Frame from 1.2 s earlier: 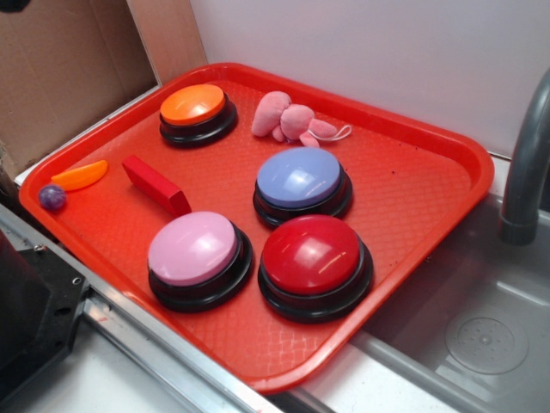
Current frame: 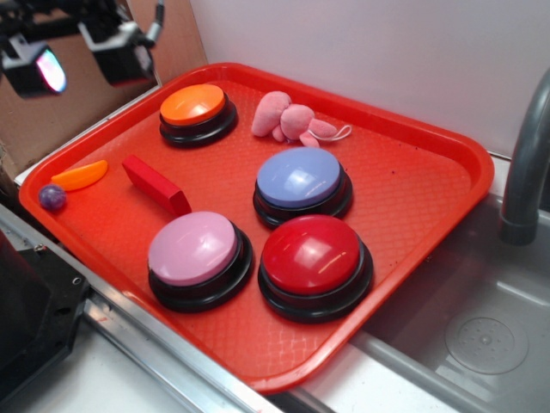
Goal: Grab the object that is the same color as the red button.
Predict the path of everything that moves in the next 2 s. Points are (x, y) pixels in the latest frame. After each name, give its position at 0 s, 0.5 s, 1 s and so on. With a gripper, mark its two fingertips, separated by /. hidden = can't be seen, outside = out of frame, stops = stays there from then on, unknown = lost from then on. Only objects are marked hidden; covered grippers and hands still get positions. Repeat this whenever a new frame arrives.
red rectangular block: (156, 187) (156, 187) (156, 187) (157, 186) (146, 145)
robot's right gripper: (59, 92)/(129, 79) (105, 159)/(167, 130) (128, 195)/(183, 167) (147, 198)/(177, 184) (141, 155)/(172, 146)

